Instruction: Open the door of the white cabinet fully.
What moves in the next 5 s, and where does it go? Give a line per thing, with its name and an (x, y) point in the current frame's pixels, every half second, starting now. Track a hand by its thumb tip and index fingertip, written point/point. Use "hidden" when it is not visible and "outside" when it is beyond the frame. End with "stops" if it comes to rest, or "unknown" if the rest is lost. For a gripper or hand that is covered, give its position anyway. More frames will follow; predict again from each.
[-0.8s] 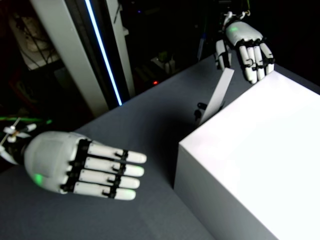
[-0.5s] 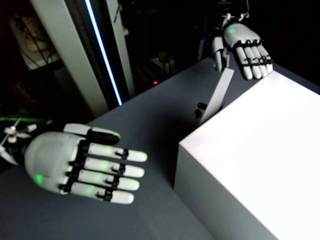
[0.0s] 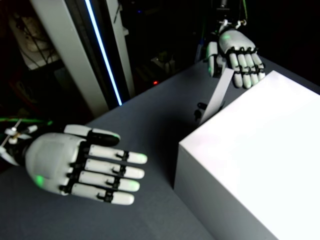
white cabinet door: (207, 120) (207, 120) (207, 120) (204, 119) (195, 119) (186, 119) (178, 119) (168, 122) (162, 124) (157, 127) (155, 128)
right robot hand: (212, 76)/(238, 88) (210, 80)/(235, 91) (207, 83)/(231, 94) (205, 83)/(226, 95) (196, 85)/(213, 98) (188, 87)/(198, 103) (179, 88)/(184, 107) (168, 92)/(172, 109) (163, 93)/(163, 108) (158, 94)/(155, 108) (159, 94)/(154, 108)

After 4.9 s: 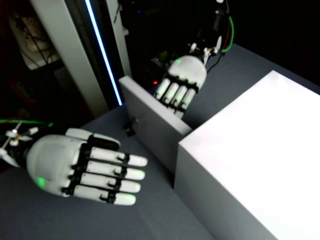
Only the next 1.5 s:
white cabinet door: (155, 127) (151, 131) (147, 135) (144, 137)
right robot hand: (156, 95)/(150, 109) (169, 90)/(171, 103) (183, 84)/(191, 97) (191, 80)/(203, 94)

